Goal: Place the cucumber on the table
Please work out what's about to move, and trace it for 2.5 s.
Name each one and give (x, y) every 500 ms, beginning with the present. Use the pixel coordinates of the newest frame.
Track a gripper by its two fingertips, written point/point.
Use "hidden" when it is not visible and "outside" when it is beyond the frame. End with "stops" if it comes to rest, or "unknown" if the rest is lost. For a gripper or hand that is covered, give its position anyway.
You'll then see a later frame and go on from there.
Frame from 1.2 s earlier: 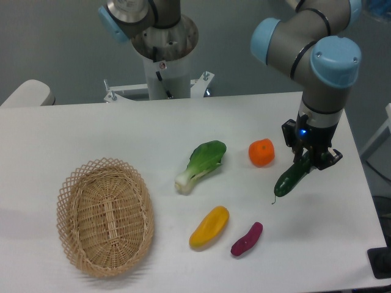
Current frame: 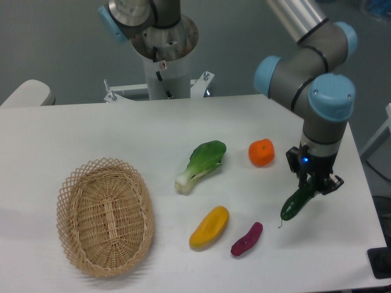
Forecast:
green cucumber: (299, 200) (292, 207) (288, 211) stops
gripper: (312, 191)/(306, 187) (303, 203)/(297, 199) (296, 205)/(289, 200) (313, 211)/(284, 192) (333, 213)/(301, 194) (352, 193)/(321, 170)

